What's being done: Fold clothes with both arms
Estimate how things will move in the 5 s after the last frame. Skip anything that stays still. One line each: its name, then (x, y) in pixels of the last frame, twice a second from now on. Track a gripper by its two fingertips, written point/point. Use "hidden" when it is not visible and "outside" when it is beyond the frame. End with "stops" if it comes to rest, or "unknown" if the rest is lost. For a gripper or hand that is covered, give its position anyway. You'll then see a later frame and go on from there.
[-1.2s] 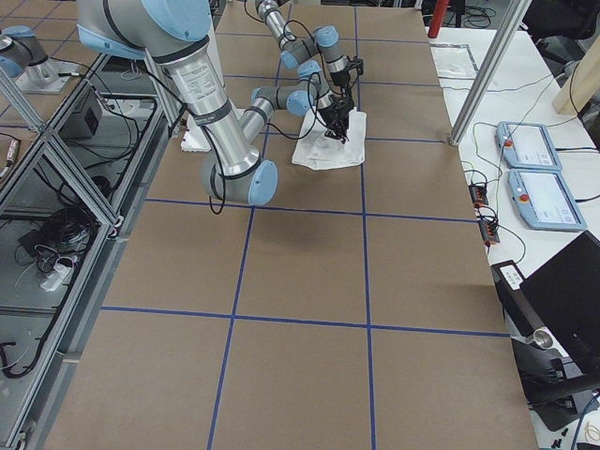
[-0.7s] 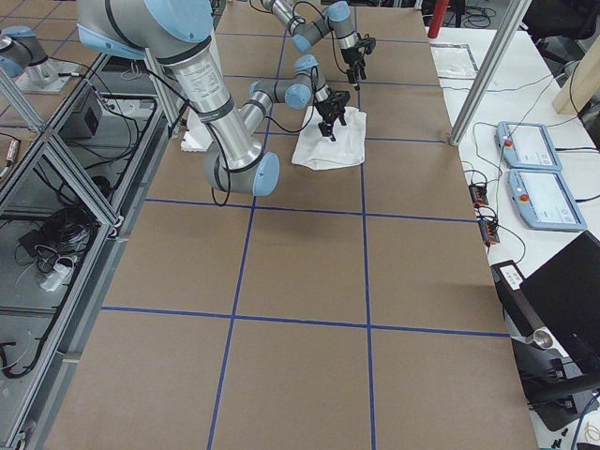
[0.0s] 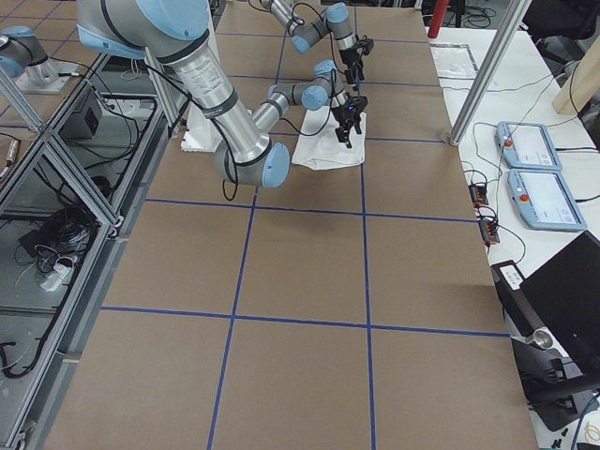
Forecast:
white folded cloth: (332, 139) (332, 139) (332, 139) (332, 139) (337, 142) (342, 145) stops
robot's right gripper: (359, 135)/(350, 148) (355, 142)/(347, 154) (352, 150)/(347, 157) (353, 153)/(352, 154) (366, 158)/(366, 158) (373, 150)/(370, 155) (366, 129)/(359, 142) (346, 132)/(338, 143) (350, 141)/(342, 152) (374, 152)/(367, 164) (384, 148)/(377, 161)

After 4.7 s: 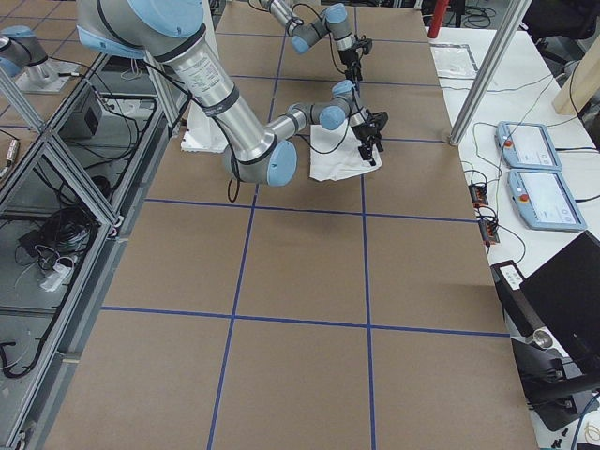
robot's left gripper: (360, 82)/(356, 92) (359, 81)/(355, 90) (349, 68)/(342, 77) (350, 32)/(340, 41) outside/(337, 8) outside/(333, 0) outside stops
robot's right gripper: (380, 153)/(373, 165) (383, 144)/(378, 158) (371, 148)/(370, 164) (362, 204)/(368, 225) (323, 280)/(332, 310) (297, 306)/(302, 340) (299, 293)/(300, 327) stops

